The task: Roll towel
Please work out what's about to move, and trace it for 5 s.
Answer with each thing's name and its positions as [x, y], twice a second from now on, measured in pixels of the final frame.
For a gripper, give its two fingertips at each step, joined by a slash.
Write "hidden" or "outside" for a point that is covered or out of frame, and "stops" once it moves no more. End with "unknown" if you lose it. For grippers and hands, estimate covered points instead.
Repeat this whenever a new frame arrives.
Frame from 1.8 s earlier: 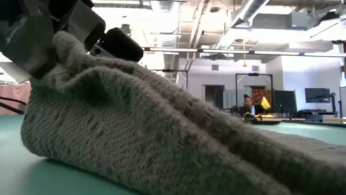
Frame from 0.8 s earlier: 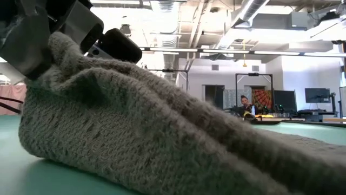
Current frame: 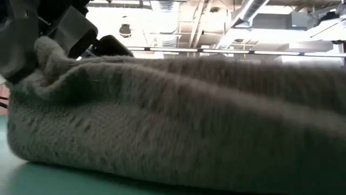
grey woven towel: [176, 122] [165, 143] [166, 135] [161, 146] [161, 150] [159, 148] [159, 148] [160, 150] [160, 145] [166, 146] [172, 125]
left gripper: [15, 83]/[46, 70] [0, 111]/[0, 97] [0, 81]/[0, 70] outside outside outside [0, 84]/[0, 73] outside outside outside outside

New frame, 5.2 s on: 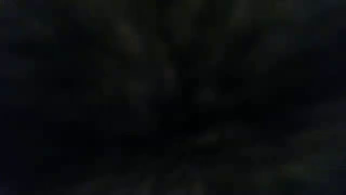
grey woven towel: [173, 108] [158, 129] [146, 145] [146, 146] [146, 147] [165, 156] [175, 160] [176, 161] [173, 160] [170, 159] [168, 158]
left gripper: outside outside outside outside outside [10, 156]/[24, 155] [14, 170]/[30, 168] [19, 173]/[34, 171] [14, 149]/[25, 147] [7, 118]/[12, 118] [0, 87]/[0, 88]
right gripper: outside outside [319, 183]/[341, 185] [319, 183]/[341, 185] [319, 183]/[341, 185] [319, 181]/[341, 184] [338, 136]/[345, 139] outside outside outside [341, 171]/[345, 176]

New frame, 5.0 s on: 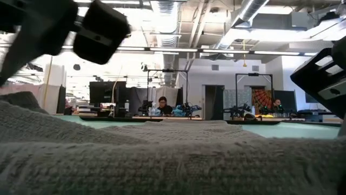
grey woven towel: [168, 158] [168, 158] [168, 159] [170, 160] [171, 160] [169, 149] [150, 147] [137, 150] [136, 148] stops
right gripper: [341, 171]/[345, 176] [340, 171]/[345, 176] [339, 171]/[345, 176] [338, 172]/[345, 177] [332, 179]/[345, 184] [325, 162]/[344, 171] [284, 166]/[306, 177] [260, 179]/[283, 189] [263, 180]/[286, 190] [266, 181]/[289, 191] [266, 181]/[289, 191]

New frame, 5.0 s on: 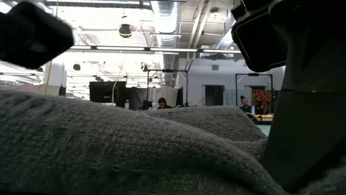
grey woven towel: [135, 147] [135, 150] [160, 139] [161, 136] [145, 140] [130, 138] [131, 141] [132, 146] [132, 147] [132, 148] [139, 152]
right gripper: [266, 181]/[289, 191] [262, 184]/[287, 193] [207, 135]/[246, 148] [192, 128]/[234, 140] [204, 150]/[241, 157] [213, 167]/[246, 171] [213, 167]/[246, 171] [212, 167]/[246, 171] [212, 167]/[246, 171] [212, 168]/[246, 171] [232, 177]/[264, 184]

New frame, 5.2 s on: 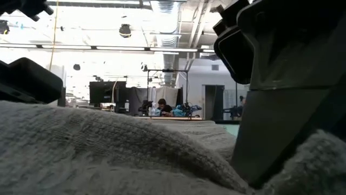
grey woven towel: [143, 154] [174, 138] [174, 138] [158, 136] [149, 139] [139, 148] [130, 156] [130, 157] [130, 157] [136, 156] [144, 155]
right gripper: [246, 183]/[276, 192] [239, 73]/[262, 100] outside [212, 67]/[243, 76] [216, 88]/[245, 93] [217, 132]/[243, 135] [219, 172]/[245, 175] [230, 179]/[257, 181] [229, 179]/[257, 181] [222, 142]/[245, 145] [213, 96]/[231, 100]

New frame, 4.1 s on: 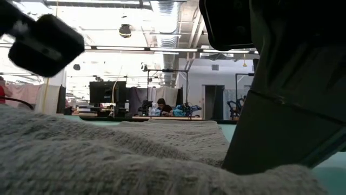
grey woven towel: [130, 157] [137, 156] [145, 155] [151, 154] [150, 155] [142, 156] [135, 157] [134, 158] [133, 158] [129, 152] [123, 141]
left gripper: outside outside outside [0, 128]/[1, 121] [0, 124]/[2, 118] [0, 97]/[1, 92] [0, 76]/[0, 70] outside outside outside outside
right gripper: [229, 179]/[257, 181] [220, 133]/[242, 136] [211, 87]/[228, 91] [205, 65]/[225, 69] [207, 130]/[259, 134] [198, 159]/[241, 160] [191, 181]/[227, 182] [187, 181]/[225, 183] [183, 181]/[222, 184] [166, 162]/[211, 172] [141, 128]/[192, 153]

